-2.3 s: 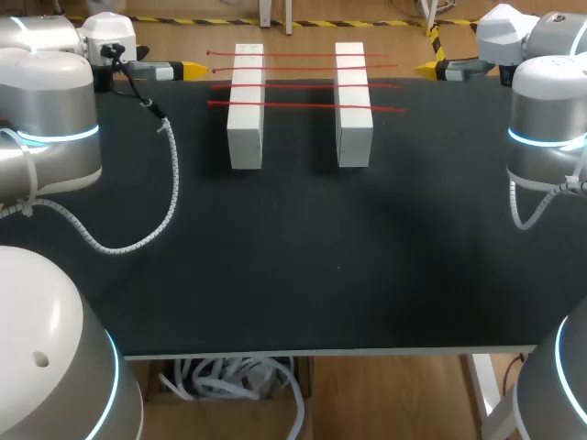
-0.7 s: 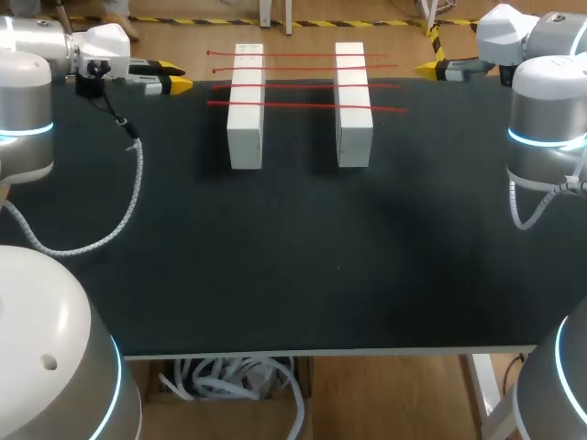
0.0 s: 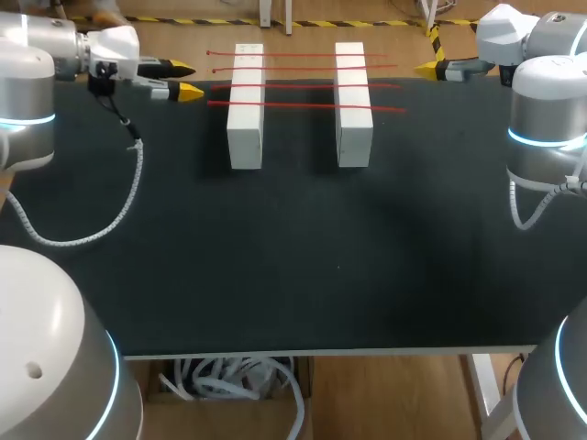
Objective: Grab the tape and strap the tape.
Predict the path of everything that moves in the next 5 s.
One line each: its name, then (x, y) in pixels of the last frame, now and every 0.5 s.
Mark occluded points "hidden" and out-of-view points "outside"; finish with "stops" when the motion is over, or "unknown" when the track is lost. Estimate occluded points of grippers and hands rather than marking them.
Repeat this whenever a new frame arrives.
red zip tie: (306, 106) (306, 106) (306, 106) (306, 106) (306, 106) (306, 106) (307, 103) (308, 100) (308, 89) (309, 77) (310, 64)
robot's left gripper: (191, 79) (199, 88) (211, 96) (211, 99) (213, 102) (208, 105) (209, 103) (211, 96) (210, 81) (214, 51) (216, 43)

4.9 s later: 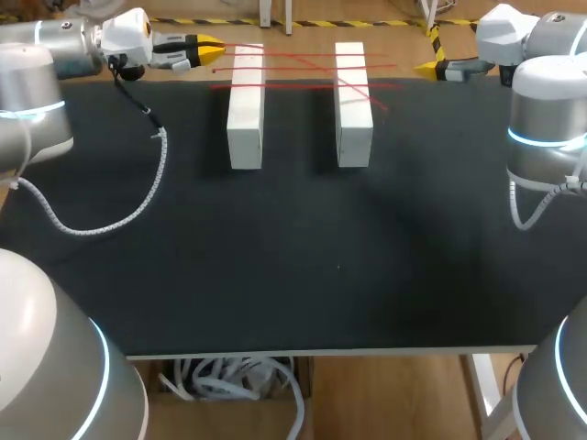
red zip tie: (310, 67) (308, 54) (312, 35) (314, 17) (321, 5) (340, 1) (351, 2) (345, 4) (342, 8) (345, 12) (347, 13)
robot's left gripper: (217, 45) (212, 29) (209, 15) (210, 3) outside outside outside outside outside stops

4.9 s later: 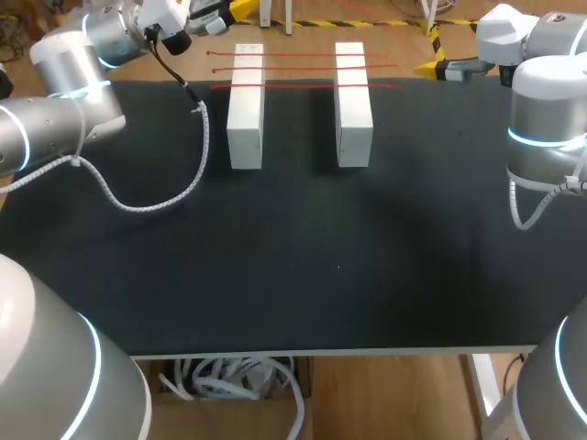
robot's right gripper: (446, 47) (441, 48) (442, 57) (446, 56) (453, 63) (441, 58) (444, 49) (432, 48) (423, 43) (428, 31) (423, 33)

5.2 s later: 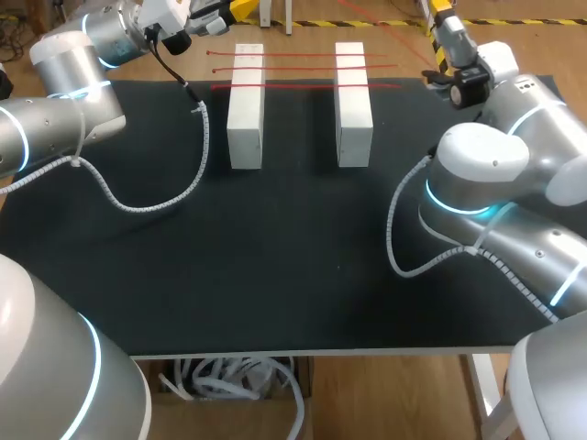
red zip tie: (347, 13) (347, 12) (348, 6) (348, 7) (349, 7) (349, 9) (344, 18) (339, 13) (338, 16) (336, 33) (344, 38)
robot's left gripper: outside outside outside outside outside (252, 1) outside outside outside outside outside

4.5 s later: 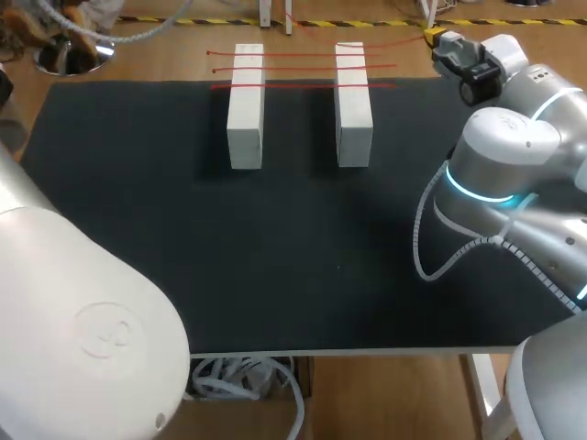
red zip tie: (336, 33) (344, 38) (349, 43) (353, 45) (355, 46) (356, 45) (357, 45) (358, 44) (358, 39) (358, 35) (356, 34)
robot's right gripper: (430, 37) (430, 37) (430, 37) (430, 37) (430, 37) (431, 37) (424, 29) (418, 26) (420, 23) (423, 11) (420, 9)

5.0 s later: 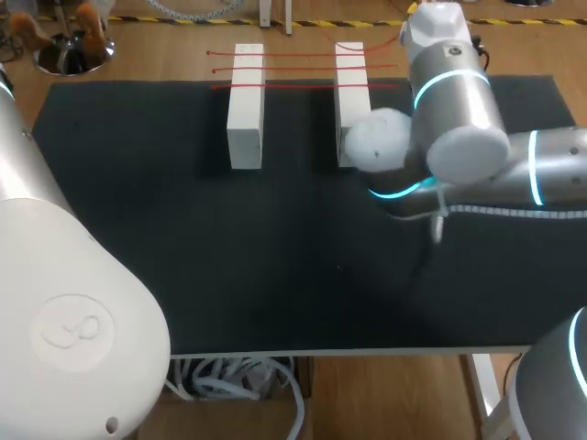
red zip tie: (356, 34) (354, 25) (356, 27) (359, 31) (359, 30) (356, 24) (354, 15) (354, 13) (353, 10) stops
robot's right gripper: (420, 9) (419, 3) outside (420, 4) (421, 2) outside outside outside outside stops

